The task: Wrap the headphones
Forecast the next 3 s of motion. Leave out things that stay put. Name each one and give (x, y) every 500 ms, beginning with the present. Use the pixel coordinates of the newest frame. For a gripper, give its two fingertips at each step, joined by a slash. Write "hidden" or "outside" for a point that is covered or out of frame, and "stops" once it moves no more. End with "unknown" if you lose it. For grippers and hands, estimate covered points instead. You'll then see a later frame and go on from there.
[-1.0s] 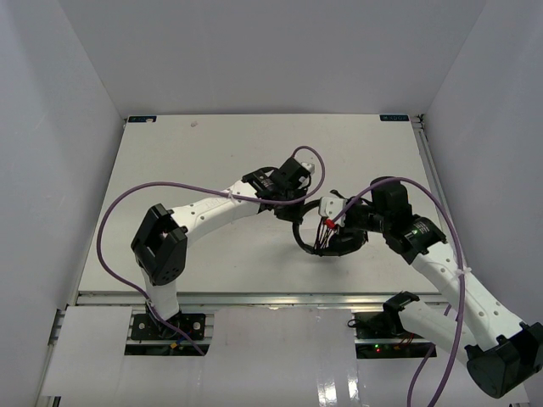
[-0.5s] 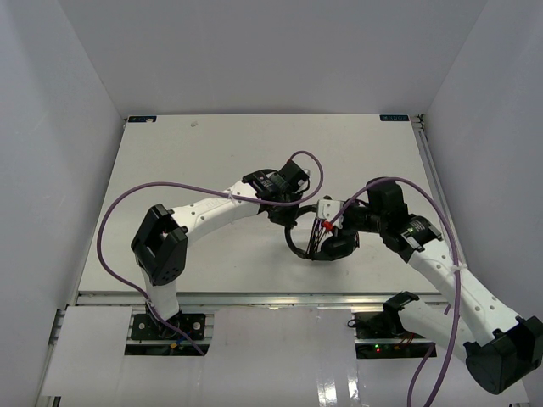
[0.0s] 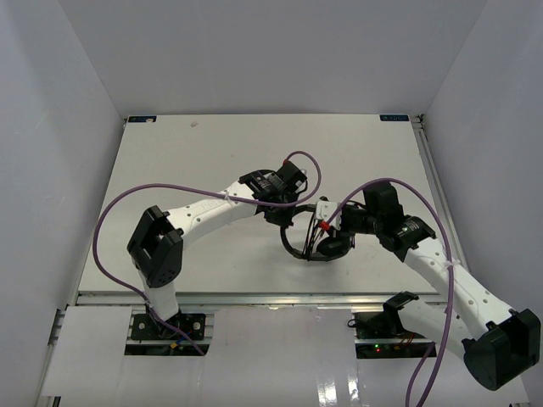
black headphones with cable: (317, 231) (316, 231) (313, 228) (287, 205) (264, 190) stops
robot's left gripper: (286, 226)/(287, 227) (282, 227)/(284, 228) (282, 224)/(284, 225) (258, 204)/(260, 204) (234, 196)/(236, 195) (222, 196)/(246, 192) (207, 214)/(229, 224)
robot's right gripper: (323, 219)/(323, 218) (323, 227)/(324, 213) (321, 217)/(324, 192) (332, 217)/(343, 188) (337, 244)/(351, 218) (342, 244)/(358, 219) (362, 225)/(388, 213)

